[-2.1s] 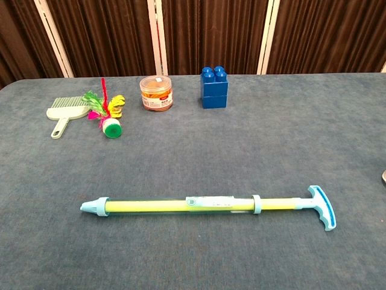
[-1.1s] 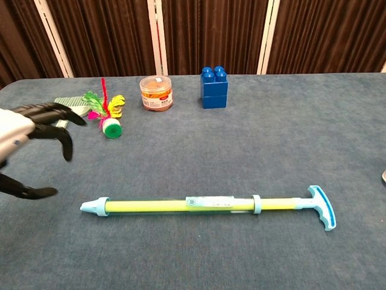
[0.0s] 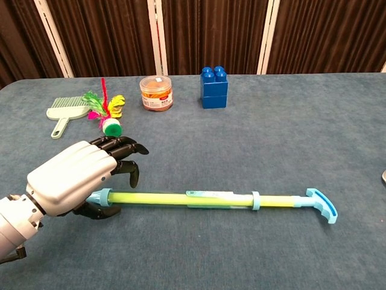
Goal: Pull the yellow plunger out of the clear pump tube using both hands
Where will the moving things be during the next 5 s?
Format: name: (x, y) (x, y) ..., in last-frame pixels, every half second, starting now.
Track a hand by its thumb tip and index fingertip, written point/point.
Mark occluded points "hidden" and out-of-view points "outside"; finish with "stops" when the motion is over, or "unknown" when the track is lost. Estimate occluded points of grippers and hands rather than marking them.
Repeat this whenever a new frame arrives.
clear water pump with yellow plunger: (215, 200) (217, 199) (220, 199) (218, 199) (230, 202) (239, 204) (236, 199) (235, 197) (250, 206) (256, 214) (259, 199)
left robot hand: (120, 209)/(133, 187) (121, 207)/(137, 184) (125, 204)/(139, 185) (126, 201)/(138, 184) (134, 197)/(147, 179) (140, 195)/(153, 178) (139, 186)/(152, 171) (140, 179)/(152, 165) (149, 188)/(162, 173) (150, 184)/(160, 169) (147, 181)/(156, 164)
right robot hand: outside outside outside outside (385, 224)/(380, 173) (371, 225)/(351, 176) (344, 231)/(326, 181) (328, 243)/(310, 191) (314, 254)/(298, 201) (317, 250)/(333, 238) (330, 226)/(349, 216)

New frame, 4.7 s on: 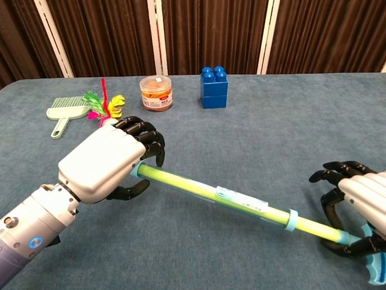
clear water pump with yellow plunger: (258, 209) (259, 193) (256, 181) (251, 170) (244, 160) (234, 150) (225, 142) (217, 137) (210, 138) (214, 149) (223, 176)
left robot hand: (149, 182)/(159, 166) (145, 180)/(153, 162) (140, 176)/(143, 157) (132, 168)/(132, 149) (120, 161)/(120, 142) (105, 155)/(106, 135) (92, 149)/(92, 129) (79, 146)/(79, 127) (67, 148)/(68, 128) (69, 148)/(73, 116) (65, 164)/(80, 101)
right robot hand: (321, 241)/(340, 230) (335, 216)/(356, 207) (352, 203)/(372, 193) (369, 189)/(383, 178) (384, 179)/(385, 168) outside outside outside outside outside outside

